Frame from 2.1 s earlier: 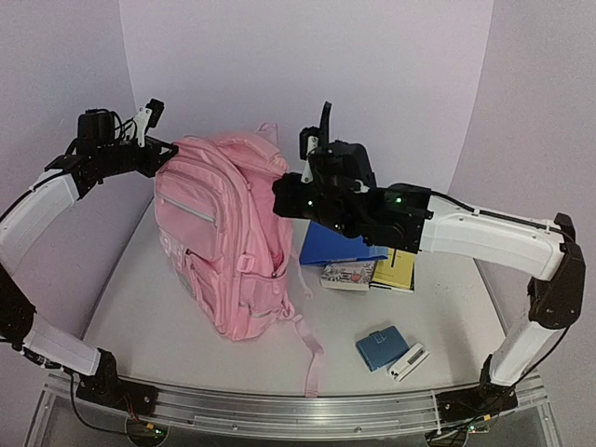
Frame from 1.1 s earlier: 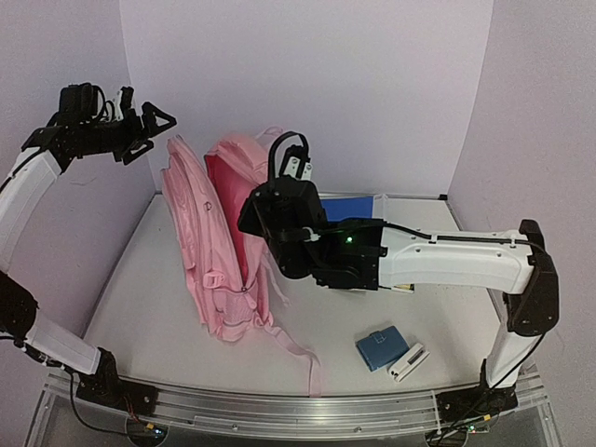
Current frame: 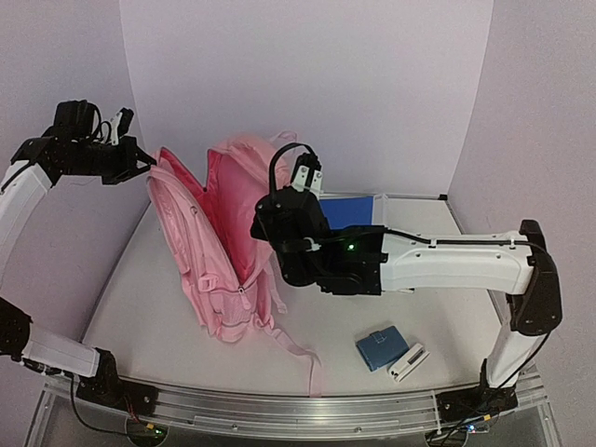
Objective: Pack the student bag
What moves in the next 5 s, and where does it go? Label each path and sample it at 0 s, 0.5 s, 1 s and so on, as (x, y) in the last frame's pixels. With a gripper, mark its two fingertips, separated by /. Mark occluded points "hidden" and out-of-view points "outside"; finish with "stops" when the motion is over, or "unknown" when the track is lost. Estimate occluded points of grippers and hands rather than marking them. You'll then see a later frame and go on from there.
blue clip file folder: (345, 230) (345, 230) (345, 230) (345, 230) (345, 230) (347, 227) (354, 221) (370, 168) (370, 109) (344, 105) (310, 136)
left gripper: (156, 162)/(152, 168) (172, 150)/(169, 156) (176, 146)/(171, 152) (175, 147)/(170, 153) stops
right gripper: (252, 229)/(254, 234) (294, 190)/(295, 196) (313, 143)/(313, 148) (371, 164)/(376, 172) (380, 195)/(390, 205) (374, 195)/(386, 205) (376, 188)/(379, 193) (400, 127)/(400, 131) (415, 63)/(413, 66) (387, 59)/(384, 63) (335, 89)/(333, 94)

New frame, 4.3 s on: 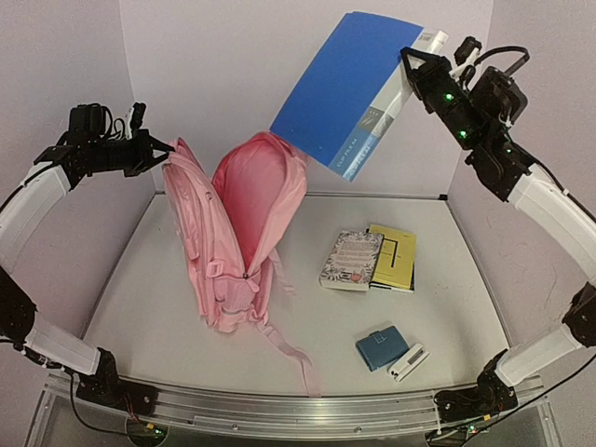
blue clip file folder: (356, 95) (321, 125) (287, 156) (253, 186) (239, 212) (232, 223) (231, 223) (229, 224) (232, 227) stops
left gripper: (175, 149)/(170, 156) (174, 150)/(169, 156) (174, 150)/(168, 157) (173, 151)/(168, 157) (172, 152)/(166, 158) (170, 153)/(164, 159) (168, 153)/(163, 159) (167, 154)/(161, 160) (166, 154)/(160, 160) (167, 154)/(161, 160) (165, 160)/(158, 167)
right gripper: (404, 48)/(401, 52) (352, 79)/(350, 83) (301, 110)/(299, 114) (252, 137)/(250, 142) (252, 113)/(250, 118) (240, 120)/(239, 125) (241, 164)/(241, 169) (250, 175)/(250, 180) (252, 196)/(252, 200) (247, 197)/(247, 202) (308, 168)/(308, 172)

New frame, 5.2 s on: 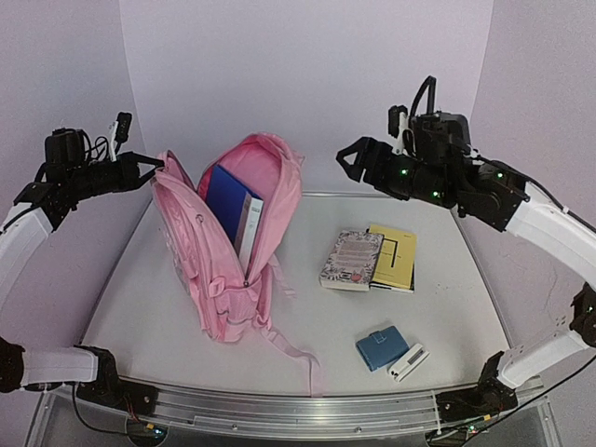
pink backpack: (228, 235) (227, 235) (226, 235) (226, 236) (226, 236) (224, 236) (223, 236) (219, 232) stops
floral paperback book: (352, 261) (352, 261) (352, 261) (348, 260) (345, 257) (329, 194) (313, 130) (293, 99) (267, 79) (233, 102) (220, 157)
right gripper: (337, 154)/(337, 158) (352, 190)/(358, 199) (367, 227)/(379, 239) (368, 235)/(376, 245) (366, 232)/(371, 237) (357, 160)/(358, 165) (349, 89)/(345, 93) (326, 61)/(323, 64) (299, 43)/(296, 47) (262, 64)/(259, 68) (241, 116)/(239, 121)

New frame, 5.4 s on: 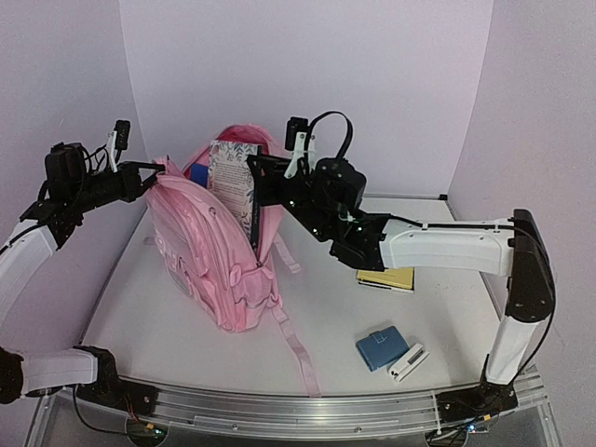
floral paperback book: (233, 195) (232, 220) (231, 238) hidden hidden hidden hidden hidden hidden hidden hidden
left gripper: (165, 168)/(158, 175) (166, 168)/(159, 175) (167, 168)/(160, 175) (166, 168)/(159, 175) (165, 168)/(158, 175) (165, 168)/(157, 175) (165, 168)/(157, 175) (162, 166)/(156, 174) (164, 161)/(160, 166) (166, 141)/(164, 146) (167, 116)/(167, 120)
right gripper: (250, 156)/(248, 160) (235, 176)/(231, 180) (240, 184)/(225, 188) (265, 201)/(241, 204) (257, 261)/(251, 266) (260, 278)/(254, 285) (259, 272)/(257, 276) (257, 250)/(256, 254) (250, 198)/(249, 201) (235, 163)/(234, 166) (218, 141)/(217, 145)

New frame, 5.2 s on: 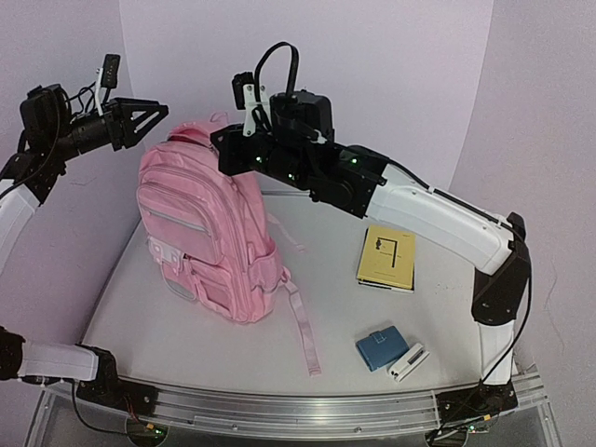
left gripper: (167, 107)/(168, 112) (184, 119)/(187, 128) (202, 132)/(207, 144) (218, 138)/(221, 149) (225, 143)/(225, 150) (224, 143)/(224, 148) (223, 142)/(223, 146) (222, 143)/(222, 148) (222, 146)/(222, 151) (221, 145)/(221, 149) (212, 133)/(212, 137)
right gripper: (212, 134)/(211, 138) (213, 135)/(212, 138) (214, 135)/(213, 139) (216, 135)/(215, 139) (219, 135)/(216, 139) (225, 145)/(219, 149) (230, 158)/(223, 161) (230, 162)/(226, 166) (232, 166)/(230, 170) (232, 166)/(230, 170) (240, 165)/(239, 169)

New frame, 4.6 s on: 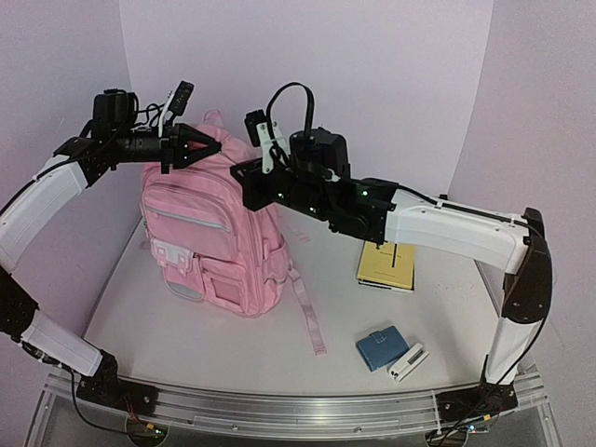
pink backpack: (213, 219) (219, 219) (224, 219) (223, 222) (221, 223) (223, 222) (226, 221) (235, 216) (244, 211) stops
left gripper: (221, 144)/(221, 148) (208, 129)/(208, 133) (188, 129)/(188, 133) (150, 159)/(149, 163) (143, 183)/(143, 187) (144, 216)/(143, 221) (148, 220)/(145, 230) (164, 228)/(162, 235) (179, 237)/(179, 240) (178, 232)/(178, 236) (178, 228)/(178, 232)
right gripper: (232, 166)/(230, 170) (243, 165)/(242, 169) (251, 164)/(250, 168) (252, 167)/(251, 170) (252, 167)/(251, 170) (256, 166)/(255, 169) (260, 164)/(259, 168) (274, 157)/(273, 161) (288, 151)/(287, 155) stops

